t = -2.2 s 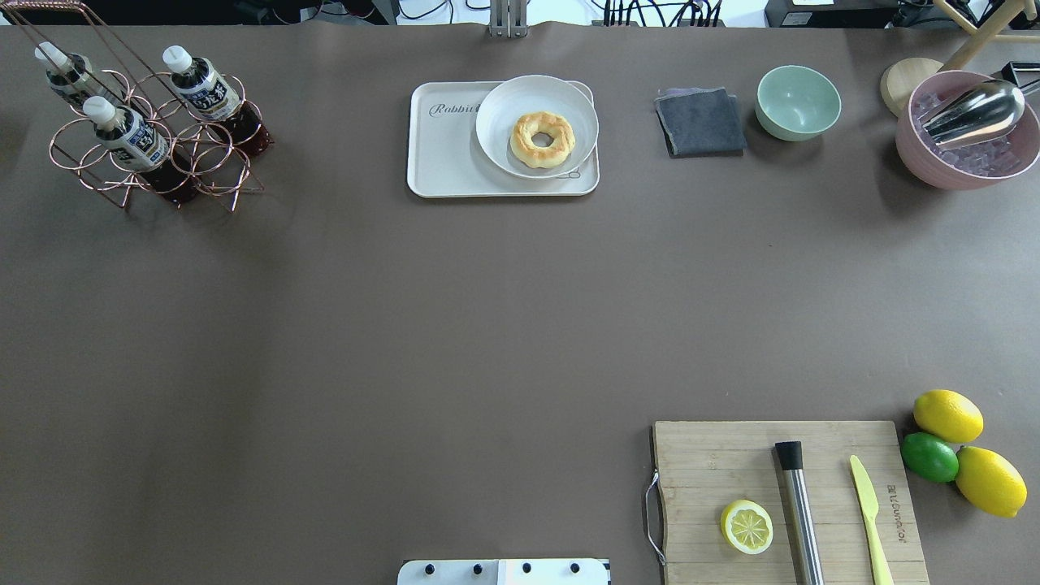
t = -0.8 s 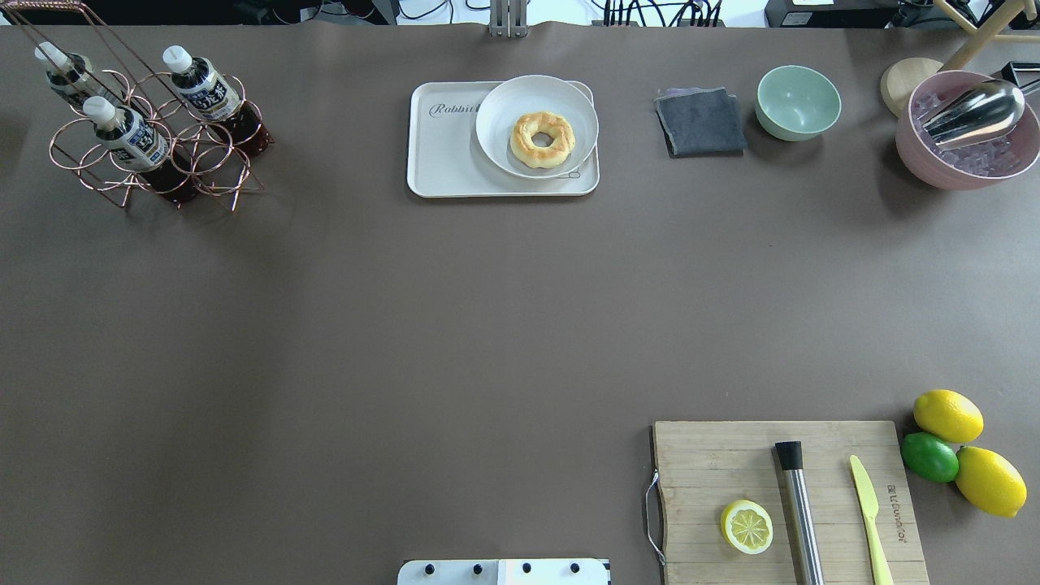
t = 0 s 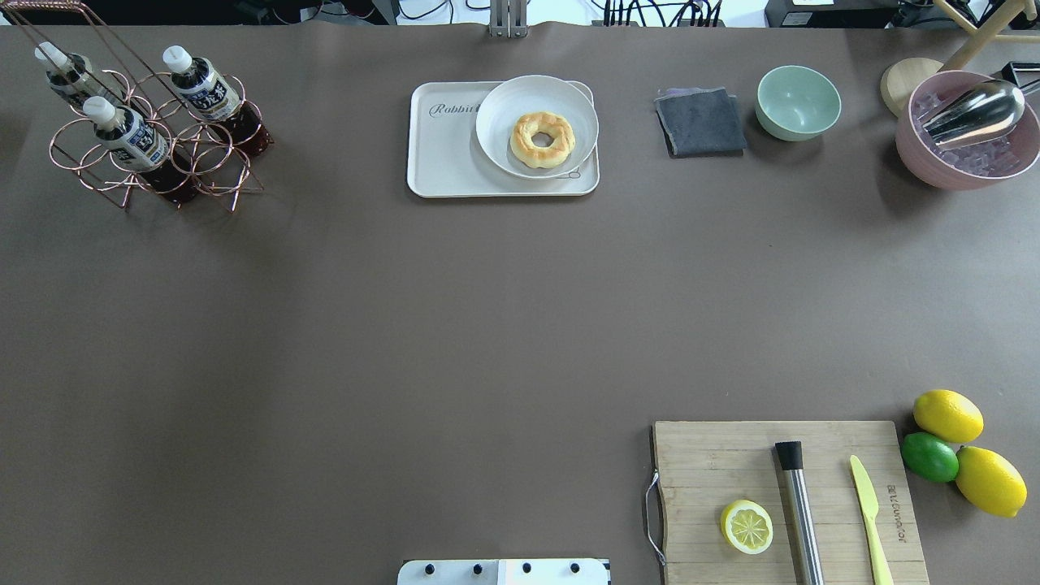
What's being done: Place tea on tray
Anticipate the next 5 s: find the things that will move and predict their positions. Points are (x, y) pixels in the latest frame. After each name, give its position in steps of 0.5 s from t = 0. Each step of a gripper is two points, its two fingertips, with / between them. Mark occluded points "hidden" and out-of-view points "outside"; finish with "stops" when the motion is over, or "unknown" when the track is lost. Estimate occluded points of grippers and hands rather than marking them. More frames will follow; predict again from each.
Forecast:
tea bottle with white cap: (145, 153) (145, 153) (145, 153) (145, 153) (145, 153) (145, 153) (145, 153) (147, 153) (147, 149) (132, 128) (101, 93)
robot's left gripper: outside outside outside (5, 113)/(65, 122) (32, 99)/(96, 111) (68, 112)/(128, 123) (81, 108)/(141, 119) (87, 110)/(140, 120) (108, 110)/(130, 114) (97, 91)/(119, 95) (43, 25)/(68, 30)
robot's right gripper: outside outside outside (1035, 201)/outside (1031, 202)/outside stops

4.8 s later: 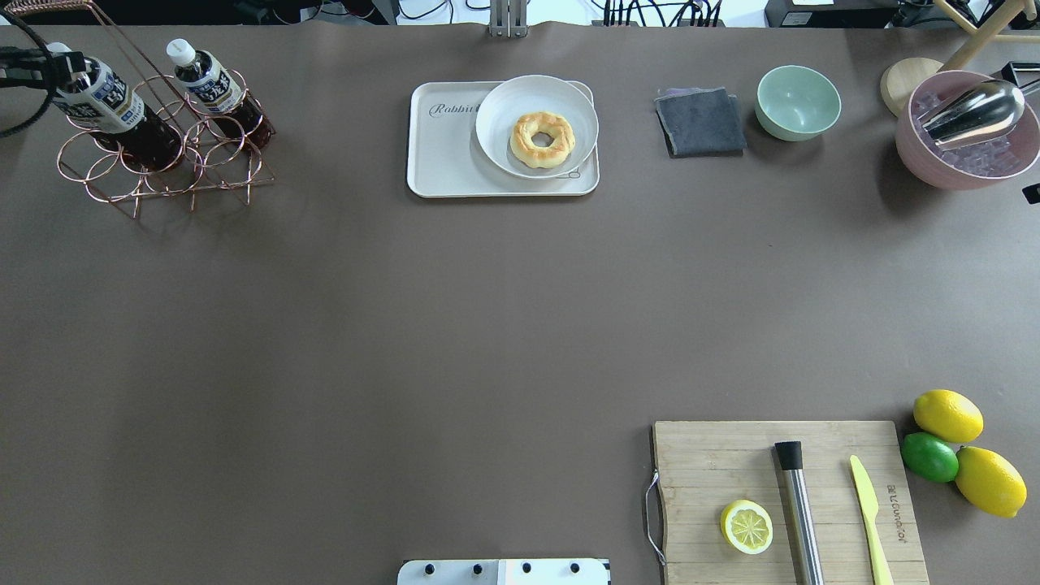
tea bottle with white cap: (117, 111) (81, 72) (199, 133) (332, 204) (427, 252) (477, 274) (499, 267) (494, 269) (488, 269) (478, 266) (474, 265)
robot's left gripper: (69, 61)/(93, 65) outside (127, 41)/(153, 47) (301, 131)/(325, 138) (429, 225)/(454, 232) (467, 239)/(492, 245) (478, 230)/(503, 237) (474, 234)/(499, 241) (469, 234)/(502, 243) (439, 217)/(511, 237) (333, 168)/(401, 183)
robot's right gripper: (1027, 198)/outside (1027, 197)/outside (1024, 191)/outside (992, 154)/outside (921, 146)/(972, 111) (863, 147)/(912, 112) (857, 147)/(906, 113) (853, 150)/(902, 116) (851, 151)/(900, 117) (828, 141)/(876, 107) (708, 125)/(763, 98)

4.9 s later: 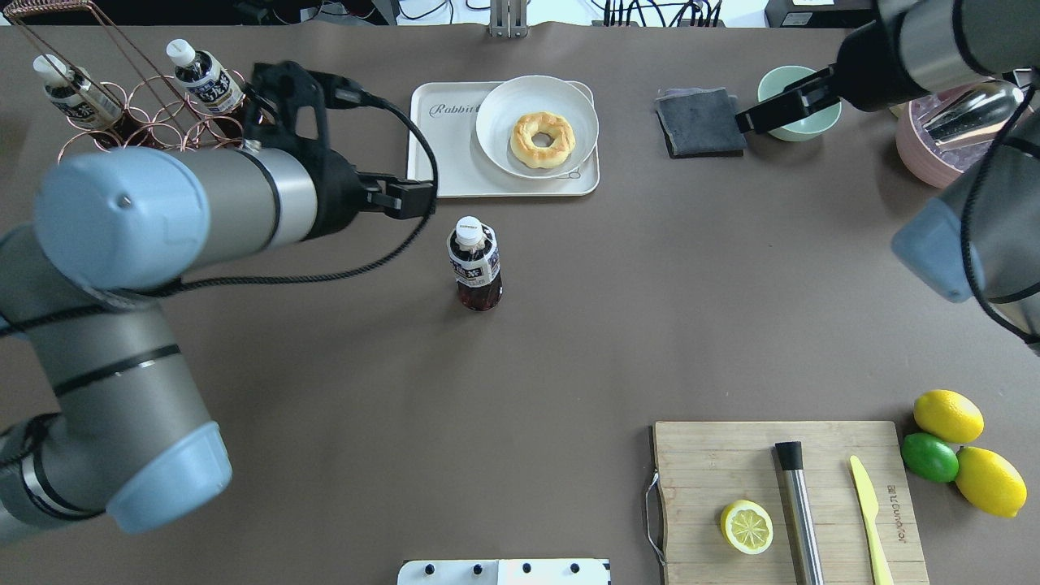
tea bottle with white cap: (474, 265) (474, 265) (474, 265) (474, 265) (474, 265) (474, 265) (472, 265) (470, 265) (467, 246) (466, 187) (451, 133)
robot's left gripper: (362, 178)/(431, 194) (163, 145)/(229, 164) outside/(54, 187) outside/(2, 220) outside outside outside outside outside outside outside
robot's right gripper: (739, 124)/(793, 96) (565, 151)/(628, 127) (469, 216)/(537, 185) (441, 245)/(509, 214) (440, 240)/(507, 213) (432, 225)/(495, 201) (430, 226)/(486, 205) (443, 221)/(471, 211) (441, 201)/(465, 193) (452, 126)/(477, 120) (427, 65)/(451, 61)

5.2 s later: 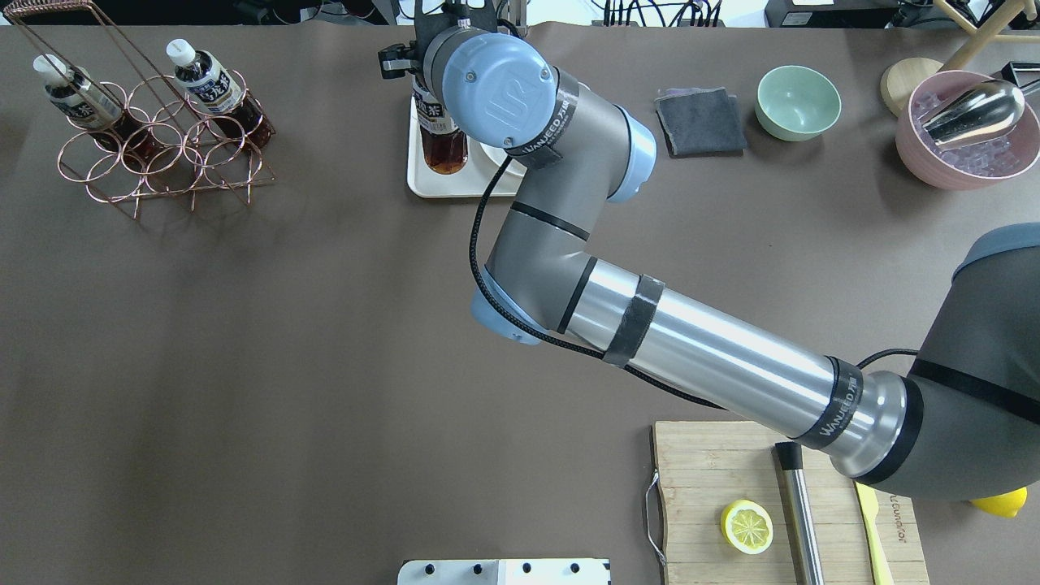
robot's right gripper: (416, 49)/(440, 46) (413, 35)/(436, 32) (419, 42)/(442, 39) (418, 44)/(443, 41) (393, 40)/(457, 32) (446, 58)/(511, 60) (651, 105)/(718, 118) (898, 175)/(972, 175) outside outside outside

